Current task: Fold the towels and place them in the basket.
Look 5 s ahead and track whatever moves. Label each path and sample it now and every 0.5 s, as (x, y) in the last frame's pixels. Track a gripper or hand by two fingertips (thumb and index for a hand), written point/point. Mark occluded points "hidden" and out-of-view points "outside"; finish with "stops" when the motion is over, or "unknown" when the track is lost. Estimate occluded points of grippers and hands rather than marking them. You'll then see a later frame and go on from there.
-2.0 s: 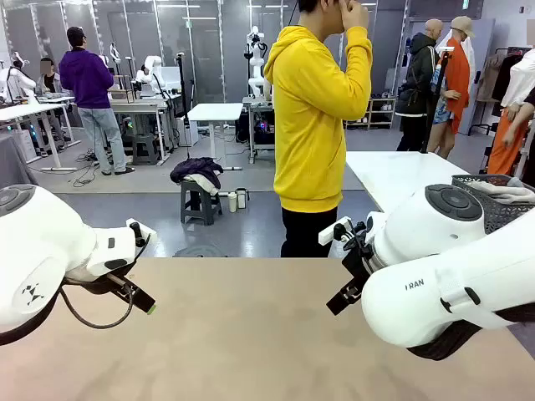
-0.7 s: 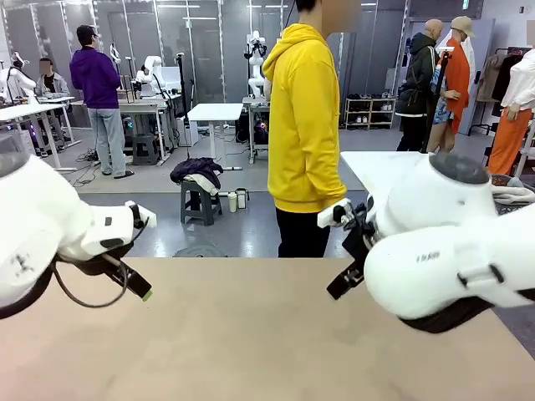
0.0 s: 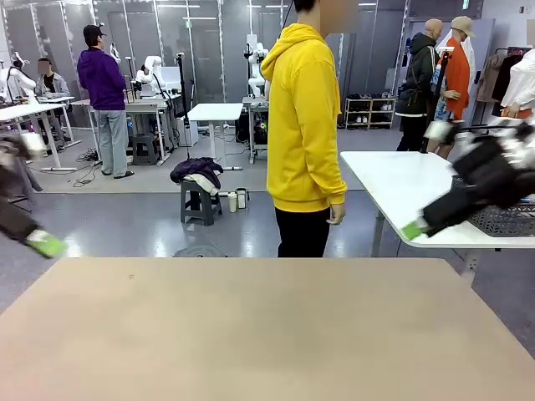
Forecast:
dark plastic basket: (500, 205) (500, 205) (500, 205) (500, 205) (500, 205) (490, 202) (473, 198) (456, 193) (434, 182) (408, 166) (404, 159)
pile of pale towels: (503, 192) (503, 192) (503, 192) (503, 192) (503, 192) (493, 189) (476, 184) (458, 179) (436, 168) (410, 154) (407, 145)
hand on the left: (341, 218)/(334, 224) (341, 216)/(334, 222) (345, 214)/(337, 220) (347, 208)/(340, 214) (398, 199)/(402, 207) (428, 192)/(437, 202) (435, 187)/(444, 198) (443, 182)/(451, 195) (431, 172)/(438, 183) (405, 157)/(410, 165) (414, 144)/(419, 155)
hand on the right: outside outside outside outside (433, 152)/(438, 162) (430, 153)/(436, 162) (426, 154)/(431, 163) (421, 156)/(427, 163) (406, 150)/(412, 156) (384, 139)/(390, 145) outside
robot's left gripper: (66, 254)/(62, 254) outside outside outside stops
robot's right gripper: (422, 234)/(401, 235) (532, 253)/outside outside stops

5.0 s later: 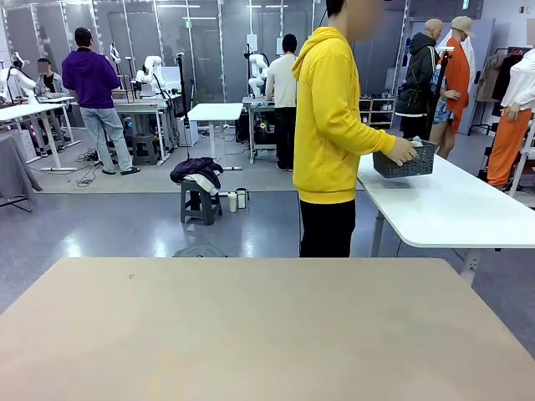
dark plastic basket: (404, 159) (402, 156) (398, 155) (408, 133) (417, 121) (422, 115) (422, 129) (421, 155) (446, 176) (483, 203) (484, 204)
gray towel: hidden hidden hidden hidden hidden (404, 147) (400, 153) hidden hidden hidden (394, 152)
pile of pale towels: (407, 145) (405, 143) (401, 140) (402, 124) (395, 145) (390, 158) (390, 158) hidden hidden (390, 158) (390, 158)
hand on the left: (414, 144)/(419, 155) (415, 141)/(420, 151) (413, 145)/(416, 155) (414, 119)/(420, 127) (425, 114)/(429, 120) (428, 110)/(433, 116) (427, 123)/(430, 129) (404, 152)/(408, 169) (422, 167)/(427, 194) (461, 184)/(457, 212) (402, 174)/(407, 184)
hand on the right: outside (383, 131)/(390, 136) (380, 129)/(389, 134) outside (389, 106)/(395, 108) (396, 104)/(402, 109) (407, 111)/(408, 117) (409, 135)/(406, 143) (417, 148)/(420, 153) outside outside

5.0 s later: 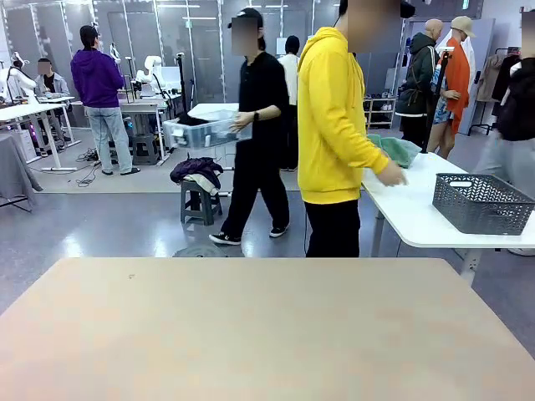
green towel: (387, 151) (387, 151) (387, 151) (387, 152) (390, 142) (378, 146) (371, 170) (348, 189) (299, 208) (264, 222) (251, 217)
hand on the left: (402, 174)/(407, 184) (366, 195)/(362, 202) (351, 206)/(345, 211) (354, 216)/(347, 223) (378, 200)/(371, 210) (412, 127)/(417, 137) (389, 142)/(389, 151) (346, 157)/(343, 165) (275, 176)/(271, 183) (225, 187)/(222, 194) (205, 176)/(203, 185)
hand on the right: outside (390, 162)/(386, 170) (395, 152)/(401, 154) (380, 150)/(387, 150) (393, 122)/(400, 119) (385, 123)/(395, 117) (391, 138)/(399, 140) (380, 156)/(386, 161) (336, 178)/(341, 183) (299, 189)/(303, 196) (289, 181)/(292, 189)

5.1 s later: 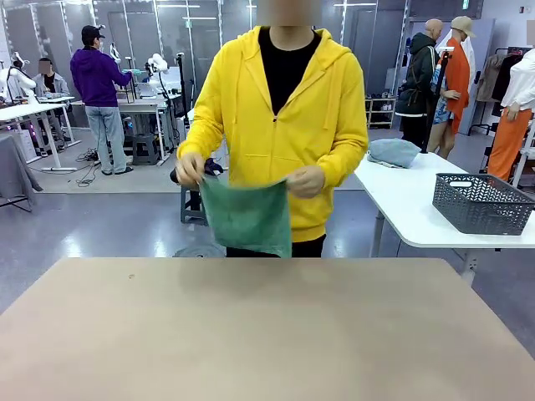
green towel: (248, 216) (241, 205) (249, 320) stops
hand on the left: (201, 174)/(199, 183) (182, 119)/(169, 126) (209, 268)/(191, 273) (223, 246)/(217, 250) (186, 259)/(180, 267) (229, 258)/(222, 265) (257, 252)/(249, 257) (291, 247)/(285, 253) (325, 242)/(320, 250) (355, 230)/(352, 239) (369, 194)/(367, 204)
hand on the right: (288, 180)/(289, 188) (311, 128)/(318, 137) (309, 267)/(314, 277) (312, 234)/(313, 245) (324, 226)/(328, 235) (326, 218)/(330, 228) (347, 208)/(349, 216) outside outside outside outside
robot's left gripper: outside outside outside outside outside outside outside outside outside (4, 327)/(29, 280) (3, 326)/(29, 278)
robot's right gripper: outside outside outside outside outside outside outside outside (452, 272)/(482, 321) (431, 275)/(457, 322) (428, 275)/(457, 323)

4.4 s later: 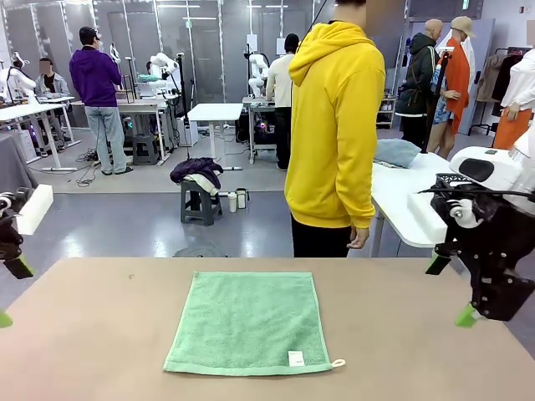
gray towel: (394, 152) (395, 150) (396, 148) (395, 145) hidden (393, 178) (392, 179) (391, 180) (389, 181) (385, 182) (384, 183)
hand on the left: (353, 237)/(349, 246) (366, 201)/(364, 211) (380, 165)/(379, 175) (399, 138)/(402, 147) (398, 151)/(401, 160) (394, 171)/(393, 181) (392, 169)/(390, 179) (391, 168)/(387, 177) (393, 171)/(392, 179) (398, 177)/(401, 183) (399, 183)/(405, 187)
robot's left gripper: (3, 326)/(28, 278) (3, 326)/(29, 278) (41, 333)/(66, 287) (102, 359)/(120, 317) (140, 359)/(153, 322) (163, 371)/(173, 333) (168, 382)/(177, 344) (171, 386)/(180, 348) (173, 384)/(181, 347) (177, 375)/(180, 365) (179, 369)/(180, 362)
robot's right gripper: (432, 276)/(459, 323) (429, 275)/(457, 323) (396, 293)/(421, 339) (355, 314)/(368, 354) (339, 321)/(348, 357) (331, 331)/(339, 367) (330, 337)/(337, 373) (326, 342)/(333, 378) (322, 350)/(329, 387) (324, 368)/(325, 378) (322, 361)/(324, 373)

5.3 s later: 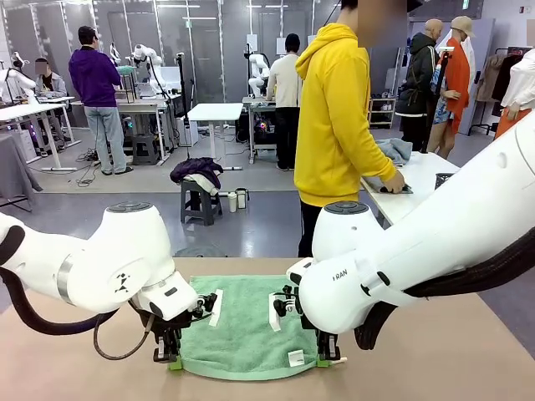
green towel: (249, 326) (245, 321) (243, 319) (243, 317) (242, 313) (243, 307) (243, 304) stops
gray towel: (385, 184) (385, 184) (385, 184) (386, 184) hidden hidden hidden hidden hidden (422, 217) (422, 217)
hand on the left: (396, 186)/(402, 190) (400, 185)/(405, 191) (404, 184)/(411, 192) (406, 183)/(415, 190) outside outside outside outside outside (426, 213)/(430, 227) (401, 214)/(400, 225)
robot's left gripper: (179, 366)/(180, 365) (173, 354)/(173, 353) (173, 335)/(174, 334) (173, 337)/(173, 336) (179, 303)/(179, 302) (186, 280)/(186, 279) (186, 278)/(186, 278) (185, 278)/(186, 278) (187, 283)/(187, 282) (184, 285)/(184, 284) (187, 289)/(187, 286)
robot's right gripper: (322, 364)/(322, 367) (319, 347)/(319, 349) (315, 332)/(315, 334) (314, 331)/(315, 334) (307, 305)/(307, 307) (296, 284)/(296, 285) (300, 279)/(299, 280) (299, 279)/(298, 280) (301, 279)/(301, 280) stops

